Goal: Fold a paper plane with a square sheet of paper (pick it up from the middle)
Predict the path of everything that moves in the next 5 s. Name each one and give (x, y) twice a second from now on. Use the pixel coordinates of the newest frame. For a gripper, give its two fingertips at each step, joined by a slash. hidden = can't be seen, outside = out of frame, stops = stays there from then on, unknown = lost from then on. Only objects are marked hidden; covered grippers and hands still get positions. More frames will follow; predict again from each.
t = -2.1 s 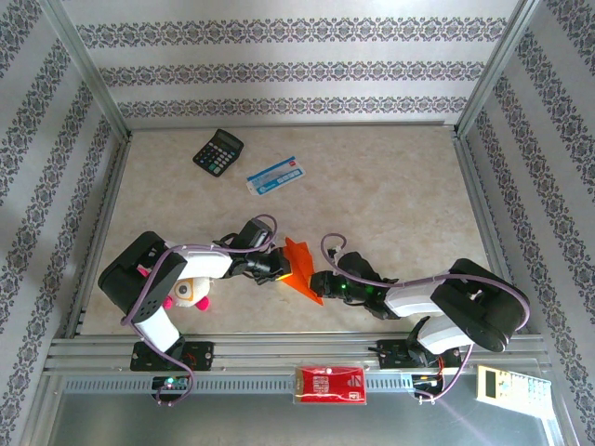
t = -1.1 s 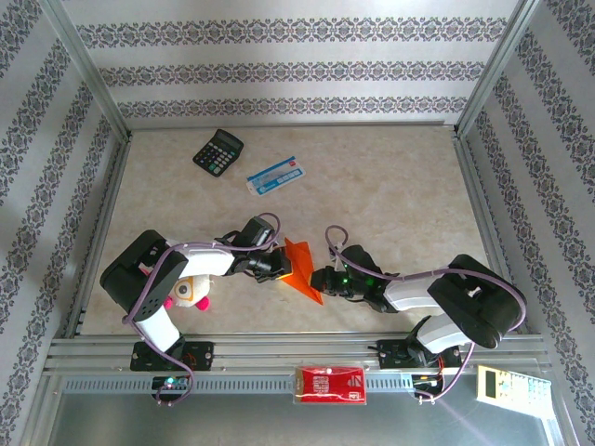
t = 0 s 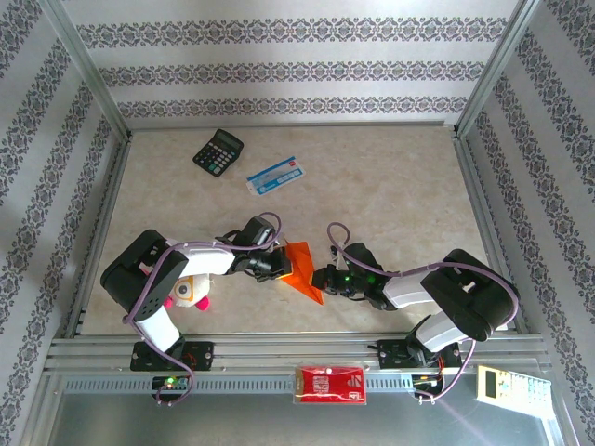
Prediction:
robot's left gripper: (291, 273)/(291, 273) (287, 270)/(291, 268) (300, 261)/(300, 261) (305, 259)/(306, 259) (309, 257)/(309, 257) (298, 246)/(299, 245) (296, 262)/(297, 262) (301, 260)/(302, 259) (303, 258)/(304, 258) stops

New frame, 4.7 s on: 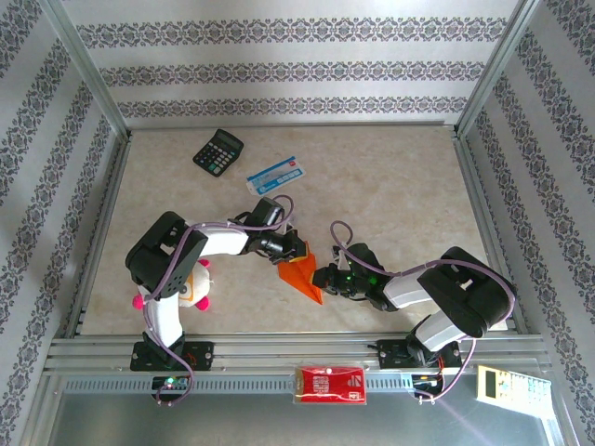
robot's right gripper: (311, 280)/(311, 280) (311, 280)/(311, 280) (311, 280)/(311, 280) (311, 280)/(311, 280) (311, 280)/(311, 280) (311, 280)/(312, 280) (315, 283)/(315, 284) (315, 283)/(315, 283) (317, 287)/(321, 289) (312, 280)/(318, 282) (308, 278)/(311, 279)

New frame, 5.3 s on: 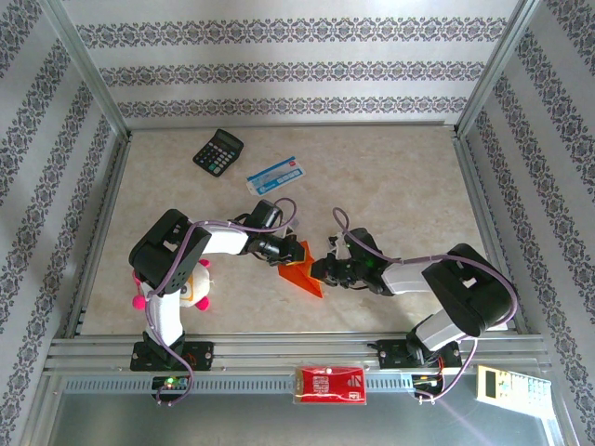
robot's right gripper: (308, 274)/(309, 274) (312, 275)/(315, 278) (313, 276)/(317, 277) (305, 284)/(308, 285) (308, 287)/(311, 288) (314, 288)/(317, 288) (305, 289)/(309, 289) (310, 292)/(314, 291) (312, 292)/(315, 291) stops

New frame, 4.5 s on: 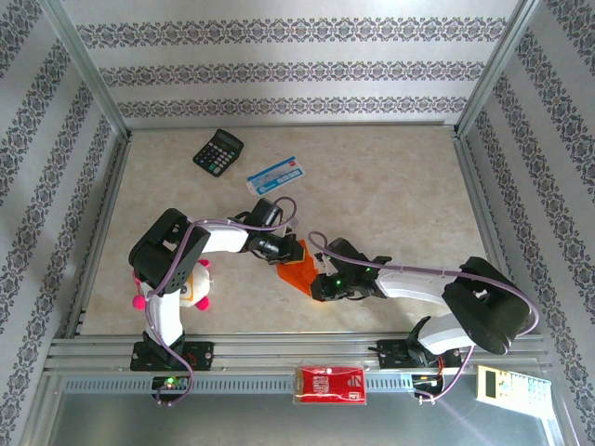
robot's left gripper: (302, 260)/(304, 260) (302, 260)/(304, 260) (302, 260)/(304, 260) (302, 260)/(304, 260) (302, 260)/(304, 260) (302, 260)/(304, 260) (302, 260)/(304, 259) (303, 257)/(307, 255) (303, 248)/(309, 246) (296, 257)/(300, 255) (300, 256)/(304, 255)
robot's right gripper: (313, 294)/(316, 293) (315, 294)/(318, 294) (313, 295)/(315, 295) (315, 297)/(317, 297) (320, 301)/(321, 301) (312, 287)/(314, 287) (302, 278)/(302, 278) (308, 277)/(308, 277) stops

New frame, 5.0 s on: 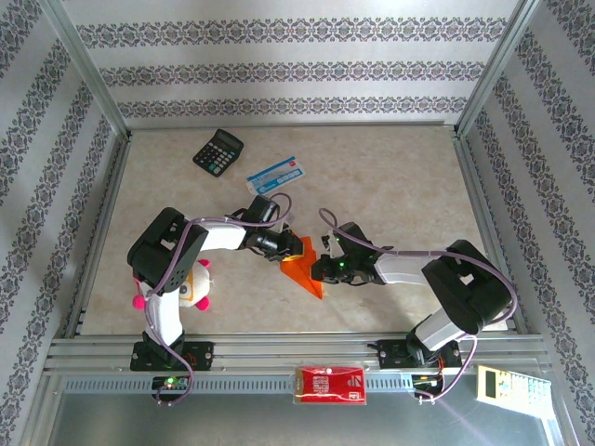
robot's left gripper: (300, 256)/(304, 255) (300, 257)/(304, 255) (300, 256)/(304, 255) (300, 257)/(304, 255) (300, 259)/(304, 258) (300, 259)/(304, 258) (301, 258)/(306, 256) (305, 252)/(308, 251) (317, 283)/(318, 283) (315, 285)/(315, 284) (312, 276)/(312, 276)
robot's right gripper: (311, 276)/(311, 276) (302, 266)/(304, 266) (305, 279)/(306, 279) (309, 285)/(310, 285) (315, 293)/(315, 293) (318, 299)/(318, 299) stops

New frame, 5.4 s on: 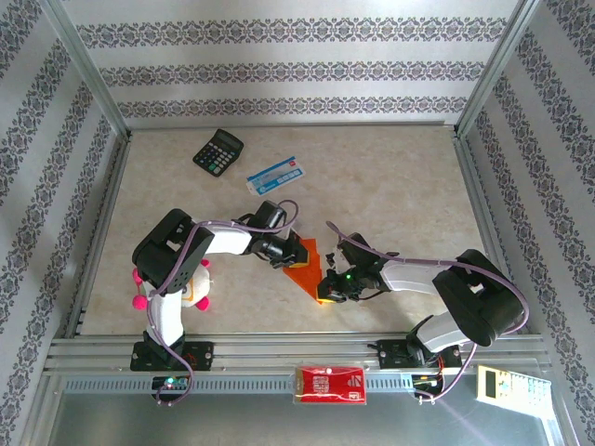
robot's left gripper: (307, 263)/(309, 263) (303, 254)/(304, 253) (300, 248)/(302, 247) (295, 238)/(298, 236) (279, 221)/(283, 219) (307, 245)/(311, 244) (303, 250)/(305, 250) (303, 251)/(305, 250) (303, 251)/(305, 250) (304, 240)/(310, 237) (290, 226)/(296, 223)
robot's right gripper: (319, 299)/(319, 300) (319, 299)/(319, 299) (319, 298)/(319, 298) (319, 297)/(319, 297) (318, 297)/(318, 297) (318, 297)/(318, 297) (317, 290)/(319, 291) (303, 275)/(304, 275) (316, 303)/(317, 303) (319, 263)/(326, 265) (311, 261)/(317, 263)

